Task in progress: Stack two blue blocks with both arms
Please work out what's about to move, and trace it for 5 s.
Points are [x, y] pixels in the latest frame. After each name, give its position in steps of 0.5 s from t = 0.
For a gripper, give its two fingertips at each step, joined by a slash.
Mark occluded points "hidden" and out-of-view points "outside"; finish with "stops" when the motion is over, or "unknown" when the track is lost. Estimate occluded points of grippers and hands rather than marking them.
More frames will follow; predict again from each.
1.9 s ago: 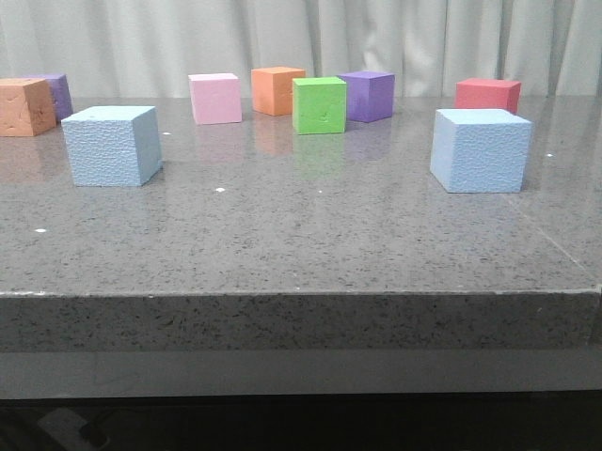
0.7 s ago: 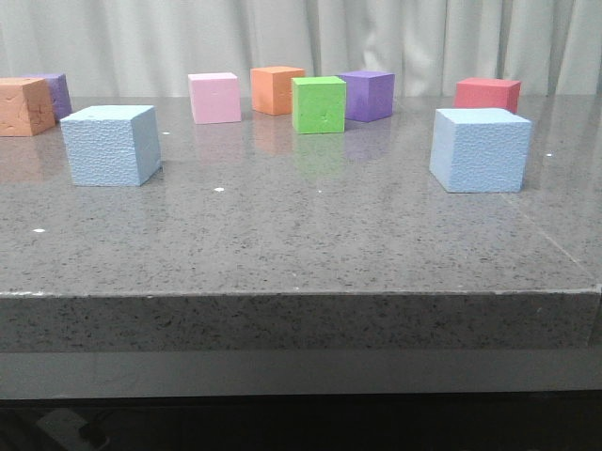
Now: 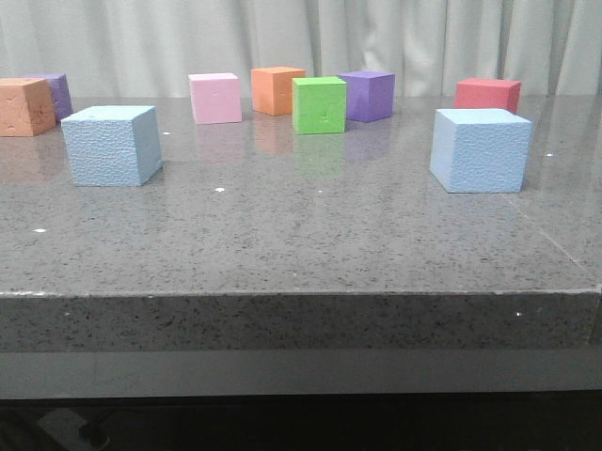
light blue foam block: [481, 149] [481, 149] [481, 149] [481, 149] [481, 149] [481, 149] [481, 149] [481, 147] [448, 111] [365, 117] [343, 141]
robot's right gripper: outside outside outside outside outside outside/[555, 12] [447, 95]/[518, 98] [432, 149]/[496, 152] [417, 109]/[473, 113] [312, 125]/[367, 126] [295, 129]/[360, 131]

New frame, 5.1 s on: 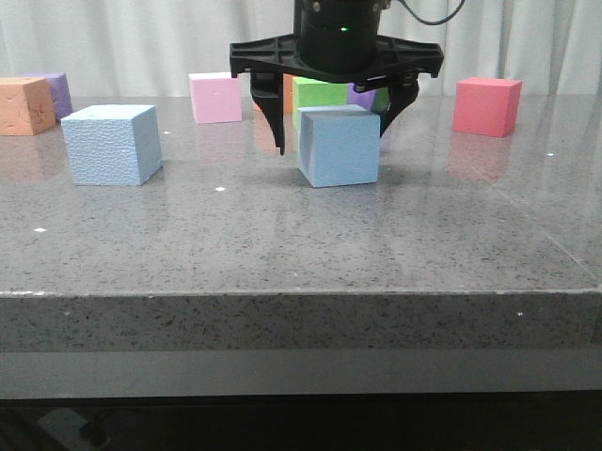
robot's left gripper: outside outside outside outside outside outside outside outside [62, 76]/[129, 73] [81, 145]/[141, 142] [90, 142]/[135, 140]
robot's right gripper: [291, 128]/[361, 131] [310, 55]/[391, 64] [459, 16]/[535, 39] outside outside outside stops

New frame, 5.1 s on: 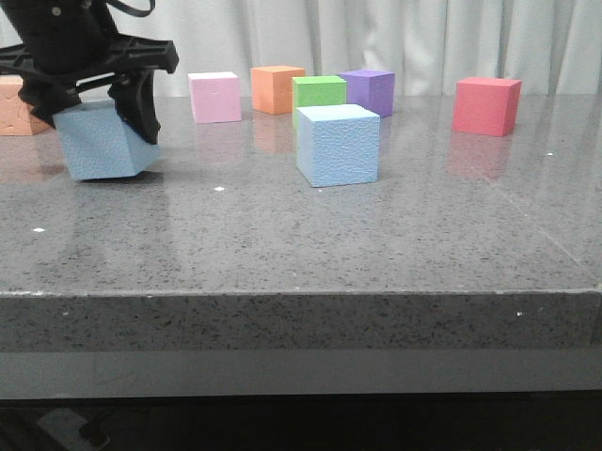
light blue foam block: [106, 139] [215, 16] [312, 31] [334, 63] [336, 68] [340, 69] [344, 78] stops
robot's left gripper: [93, 136]/[137, 134] [215, 6]/outside [318, 9]/[338, 19] [331, 57]/[347, 74] [338, 57]/[355, 73] [339, 56]/[355, 76] [340, 42]/[360, 65] outside outside outside outside

